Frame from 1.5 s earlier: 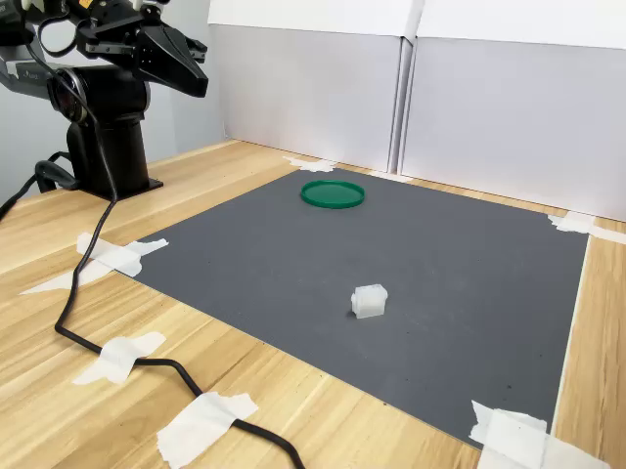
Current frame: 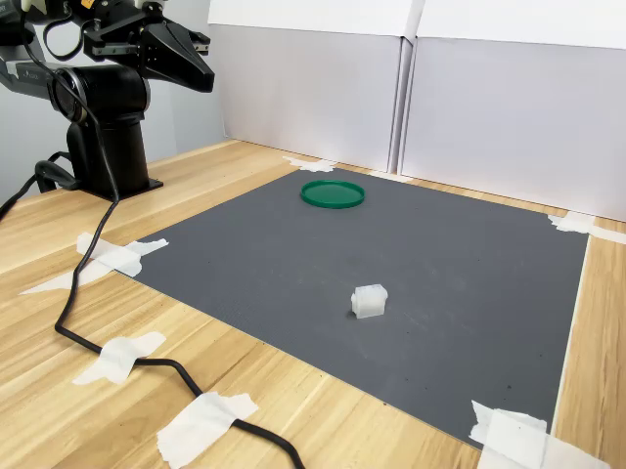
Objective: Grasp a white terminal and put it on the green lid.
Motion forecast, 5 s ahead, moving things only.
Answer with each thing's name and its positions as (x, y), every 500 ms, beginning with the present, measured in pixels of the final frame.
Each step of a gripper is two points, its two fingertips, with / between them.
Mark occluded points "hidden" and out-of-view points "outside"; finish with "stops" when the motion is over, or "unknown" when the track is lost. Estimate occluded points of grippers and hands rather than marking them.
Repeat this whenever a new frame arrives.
white terminal: (369, 301) (369, 301) (369, 301) (369, 301) (369, 301) (369, 301) (369, 301) (383, 287) (400, 269) (377, 211) (347, 159)
black robot gripper: (209, 86)/(212, 82) (209, 86)/(212, 82) (215, 46)/(218, 42) (238, 63)/(245, 58) (290, 126)/(307, 115) (317, 211)/(336, 194) (345, 296)/(364, 273) (361, 295)/(376, 277) (375, 273)/(384, 261) (357, 215)/(363, 208) (333, 164)/(338, 160)

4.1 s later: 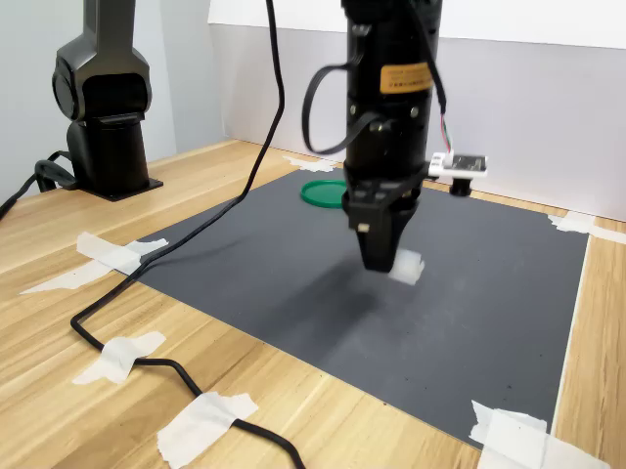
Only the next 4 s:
white terminal: (404, 266) (370, 197) (344, 161) (338, 166) (344, 171) (352, 191) stops
black robot gripper: (378, 269)/(385, 258) (352, 202)/(358, 195) (330, 166)/(335, 162) (322, 172)/(327, 168) (324, 171)/(327, 164) (324, 175)/(320, 159) (338, 119)/(335, 111) (261, 95)/(262, 89) (200, 75)/(204, 71)

